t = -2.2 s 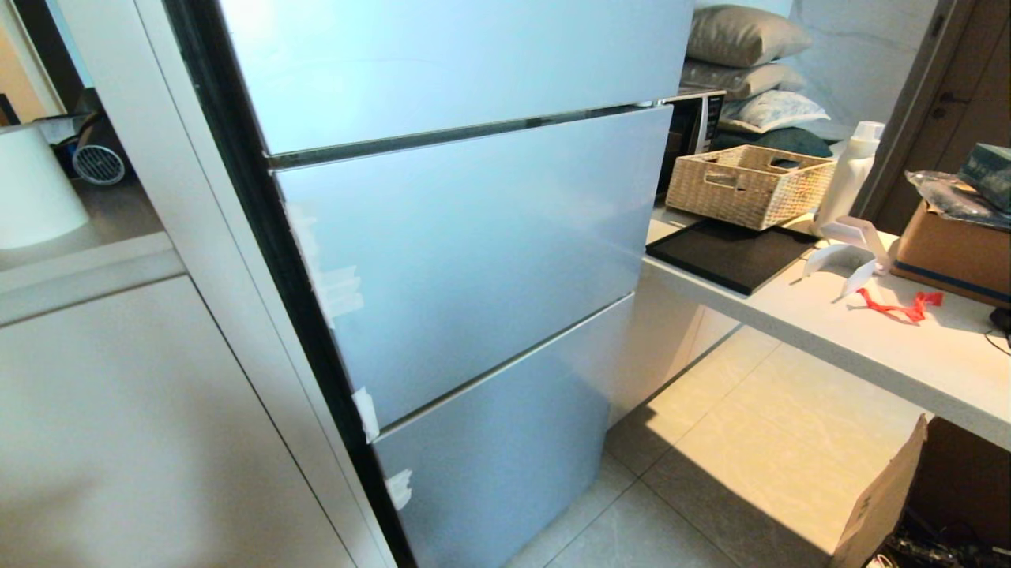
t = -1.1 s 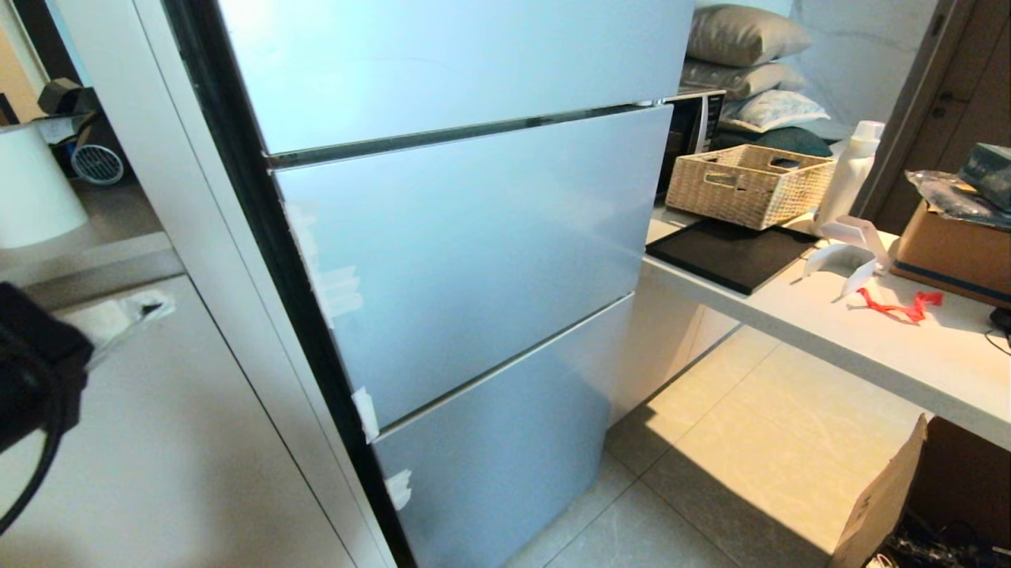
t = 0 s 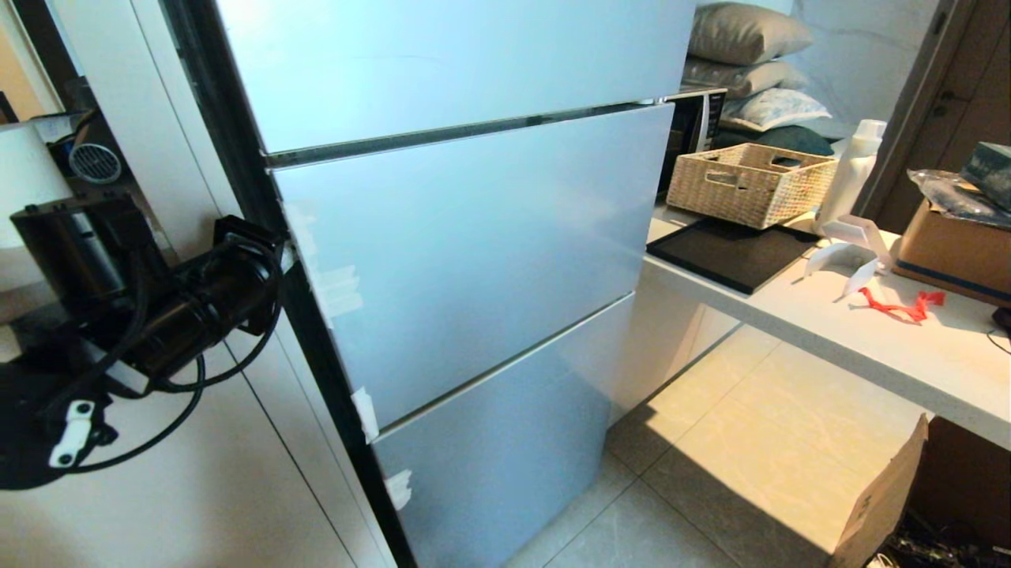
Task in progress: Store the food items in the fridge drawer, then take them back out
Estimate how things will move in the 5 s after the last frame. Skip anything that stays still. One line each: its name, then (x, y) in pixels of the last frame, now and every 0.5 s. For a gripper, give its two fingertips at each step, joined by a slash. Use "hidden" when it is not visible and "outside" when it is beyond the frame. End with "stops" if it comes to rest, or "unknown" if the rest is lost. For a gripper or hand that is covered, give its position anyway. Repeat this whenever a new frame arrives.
silver fridge door: (487, 260) (487, 260) (487, 260) (494, 272) (534, 297) (598, 316) (730, 301) (818, 285) (819, 274) (826, 282) (851, 290)
clear plastic fridge drawer: hidden hidden hidden hidden hidden (477, 282) (477, 282) (477, 282) (477, 282) (483, 282) (511, 280)
robot's left gripper: (291, 244)/(292, 242) (314, 260)/(315, 257) (305, 262)/(305, 259) (321, 276)/(322, 274) (365, 306)/(366, 304) (331, 380)/(332, 378) (136, 381)/(138, 380) outside outside outside outside

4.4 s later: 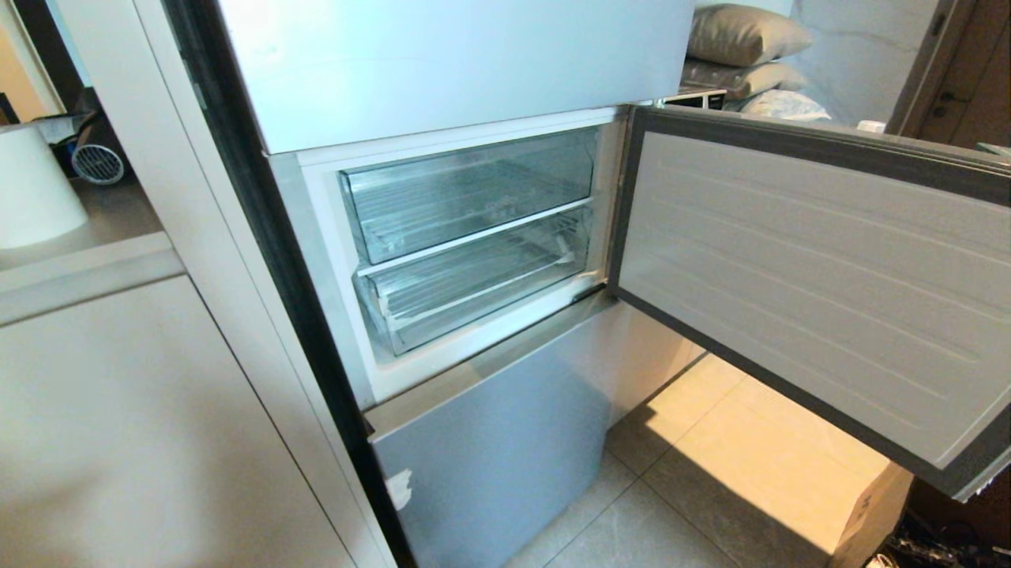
silver fridge door: (821, 281) (846, 289) (871, 297) (925, 300) (977, 342) (1001, 388) (1002, 388) (1003, 388) hidden hidden hidden
clear plastic fridge drawer: (477, 282) (505, 280) (534, 278) (633, 282) (769, 301) (838, 315) stops
robot's right gripper: outside outside outside outside outside outside (1003, 472)/outside (790, 368)/(846, 367) (724, 320)/(785, 319) (698, 316)/(762, 316) (685, 307)/(750, 310)

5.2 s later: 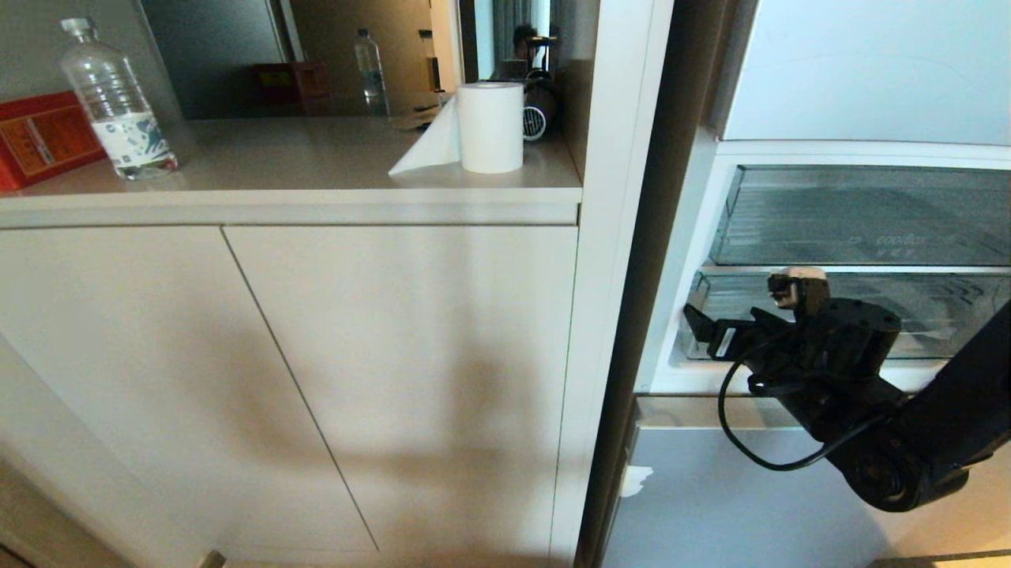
clear plastic fridge drawer: (844, 317) (844, 317) (844, 317) (847, 319) (857, 337) (868, 360) (874, 373) (874, 373) (874, 374) (876, 378) (878, 384)
robot's right gripper: (682, 304)/(747, 306) (670, 301)/(732, 303) (666, 298)/(683, 298) (672, 303)/(673, 303) (700, 337)/(702, 337) (706, 385)/(731, 382) (742, 443)/(798, 430) (793, 446)/(873, 436) (931, 404)/outside (828, 353)/(940, 351) (761, 350)/(853, 350)

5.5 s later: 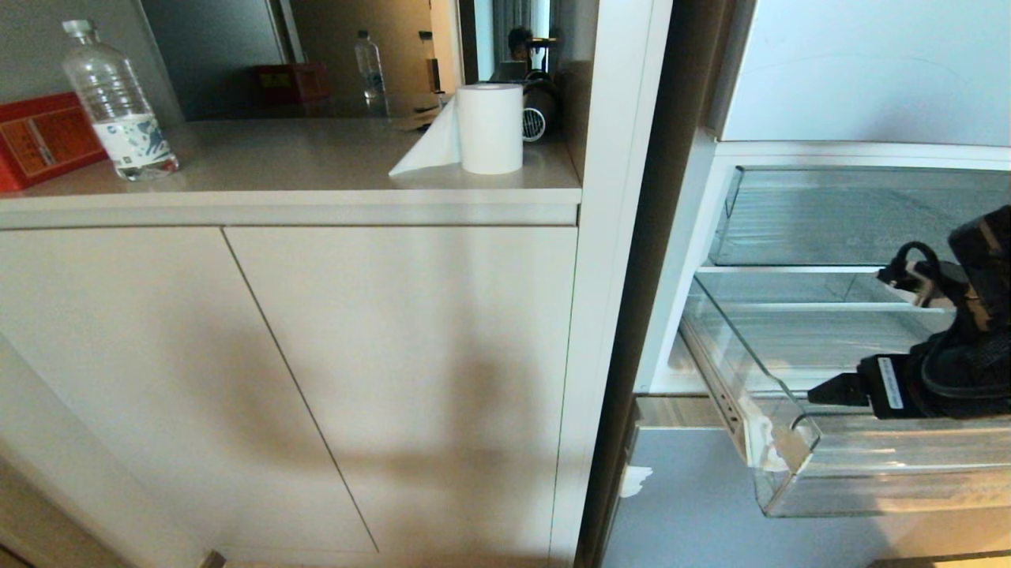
silver fridge door: hidden hidden hidden hidden hidden (1006, 391) (1001, 369) (948, 306) (876, 278) (844, 275) (839, 275)
clear plastic fridge drawer: (881, 390) (885, 396) (888, 402) (888, 402) (888, 402) (888, 402) (877, 399) (768, 365) (616, 338) (567, 339) (561, 339)
robot's right gripper: (799, 391)/(895, 393) (833, 409)/(935, 411) (858, 403)/(966, 409) (1007, 333)/outside outside outside outside outside outside outside outside

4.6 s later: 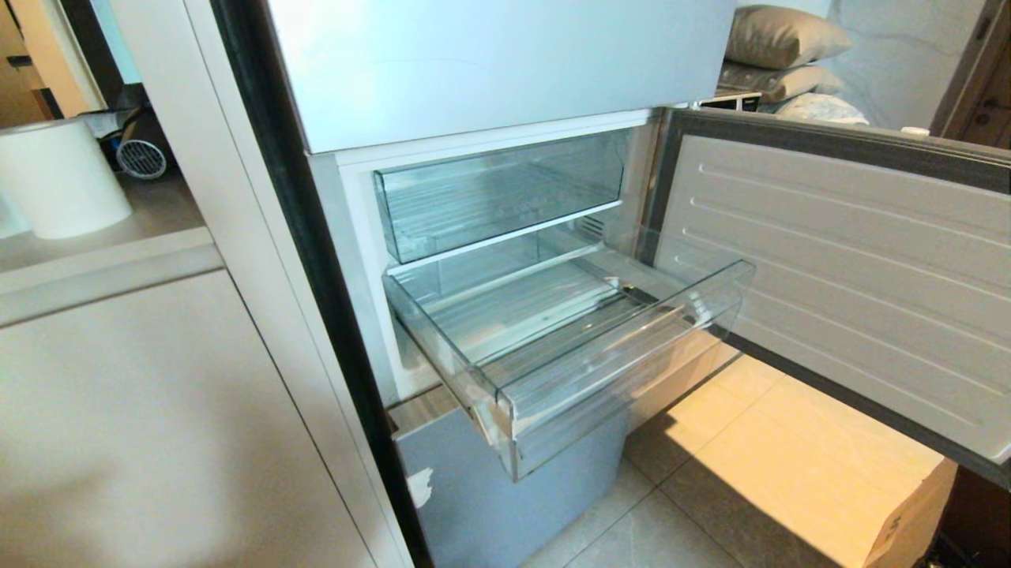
robot's right gripper: outside outside/(903, 257) outside stops

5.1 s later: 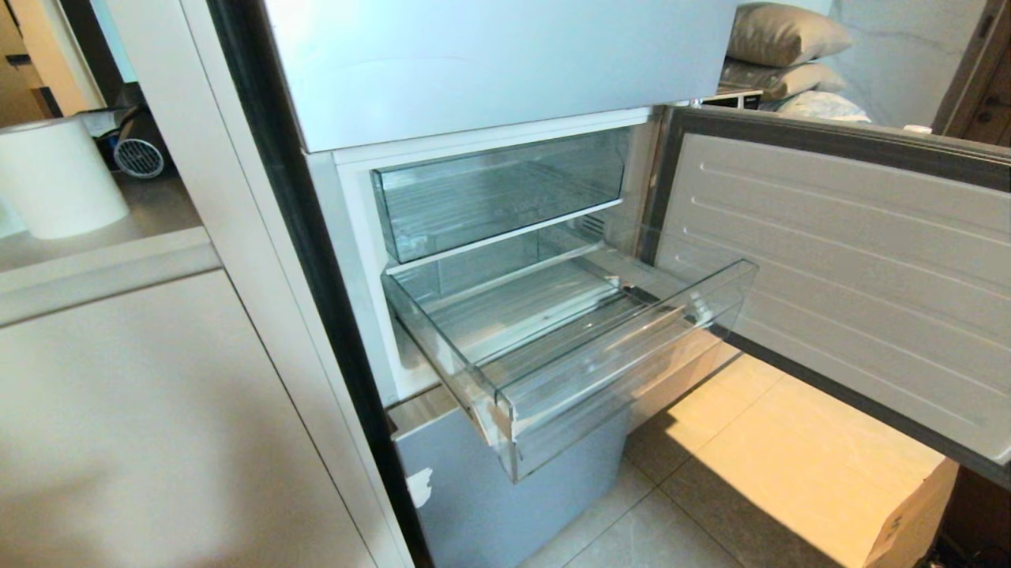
small orange pumpkin: hidden hidden (923, 202) (682, 235) (588, 253) (559, 282) (561, 320) stops
robot's right gripper: outside outside (890, 179)/(948, 187) (654, 220)/(696, 226) (564, 243)/(603, 245) (532, 266)/(569, 261) (515, 267)/(566, 261) (543, 243)/(576, 241) (697, 292)/(699, 292) (888, 291)/(931, 304) outside

